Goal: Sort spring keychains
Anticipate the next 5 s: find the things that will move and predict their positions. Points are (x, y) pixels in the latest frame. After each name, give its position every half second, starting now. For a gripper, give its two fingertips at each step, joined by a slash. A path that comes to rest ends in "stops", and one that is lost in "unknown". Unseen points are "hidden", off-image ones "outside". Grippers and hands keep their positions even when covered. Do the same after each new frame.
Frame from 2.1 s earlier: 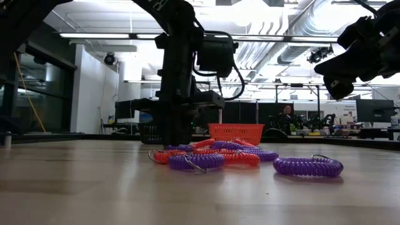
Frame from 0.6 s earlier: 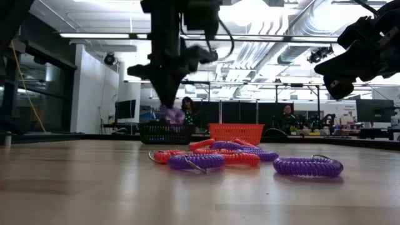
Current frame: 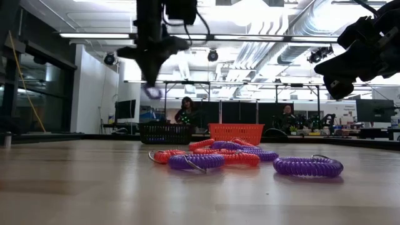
purple spring keychain: (152, 92) (159, 96) (168, 115) (164, 129) (161, 138) stops
robot's left gripper: (150, 86)/(151, 86) (154, 89)/(156, 89) (164, 104)/(165, 104) (164, 114)/(165, 114) (157, 114)/(163, 114) (164, 104)/(166, 104) (163, 95)/(163, 95) (160, 97)/(160, 97) (159, 130)/(163, 130) (153, 135)/(171, 134) (151, 138)/(168, 137)

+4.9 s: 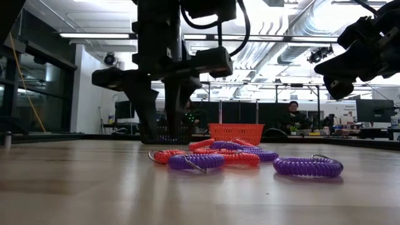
red spring keychain: (169, 156) (171, 156) (181, 148) (200, 130) (219, 112) (229, 103) (227, 103) (225, 103) (228, 110) hidden hidden
robot's left gripper: (151, 138)/(168, 137) (149, 155)/(167, 156) (144, 169)/(162, 171) (149, 171)/(154, 172) (189, 133)/(193, 133) (231, 91)/(233, 90) (226, 92)/(228, 92) (219, 103)/(221, 103) (222, 100)/(225, 99) (225, 100)/(229, 98) (235, 80)/(239, 77)

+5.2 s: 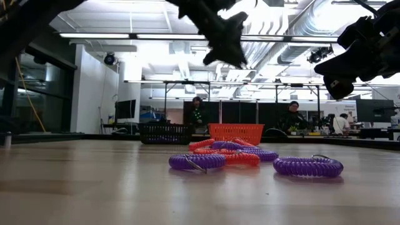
robot's left gripper: (241, 68)/(245, 64) (231, 60)/(235, 54) (177, 53)/(179, 46) (135, 59)/(135, 52) (115, 60)/(114, 53) (106, 65)/(104, 58) stops
robot's right gripper: (316, 69)/(316, 70) (316, 69)/(316, 70) (316, 70)/(316, 71) (316, 70)/(316, 71) (316, 70)/(316, 71) (316, 70)/(316, 71) (316, 70)/(316, 71) (316, 71)/(315, 71) (323, 91)/(322, 92) (307, 80)/(302, 83) (274, 101)/(273, 104)

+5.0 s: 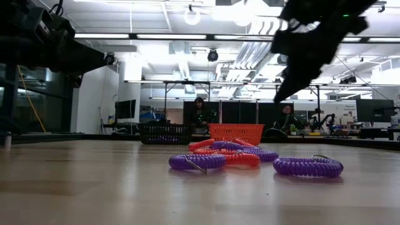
red spring keychain: (245, 144) (245, 144) (245, 144) (245, 144) (245, 144) (245, 144) (246, 144) (248, 145) (256, 145) (258, 137) (243, 113)
robot's right gripper: (274, 101)/(273, 104) (253, 134)/(260, 137) (251, 136)/(260, 141) (242, 122)/(255, 129) (260, 135)/(274, 139) (251, 145)/(265, 148) (250, 151)/(262, 153) (260, 153)/(268, 154) (266, 154)/(268, 154) (260, 139)/(261, 139) (240, 109)/(241, 110)

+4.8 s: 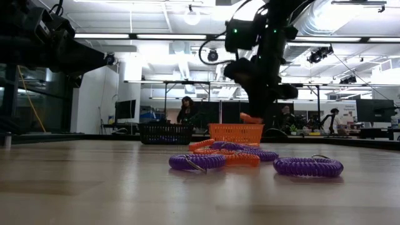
red spring keychain: (251, 118) (230, 104) (238, 106) hidden hidden hidden hidden hidden hidden hidden hidden
robot's right gripper: (252, 120)/(254, 121) (232, 106)/(233, 106) (240, 108)/(241, 108) (243, 110)/(244, 111) (241, 110)/(244, 111) (230, 102)/(234, 106) (232, 102)/(230, 104) (240, 109)/(236, 110) (243, 132)/(239, 132) (245, 150)/(241, 149) (245, 156)/(244, 155)

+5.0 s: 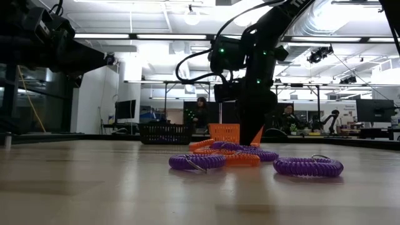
red spring keychain: (247, 146) (247, 146) (249, 134) (244, 123) (239, 112) (234, 101) (234, 116) hidden hidden hidden hidden
robot's right gripper: (245, 156)/(244, 155) (245, 156)/(245, 155) (243, 133)/(243, 133) (236, 104)/(236, 104) (224, 94)/(225, 94) (226, 99)/(227, 100) (226, 114)/(228, 115) (223, 113)/(228, 116) (210, 101)/(211, 106) (211, 112)/(208, 113) (206, 134)/(202, 133)

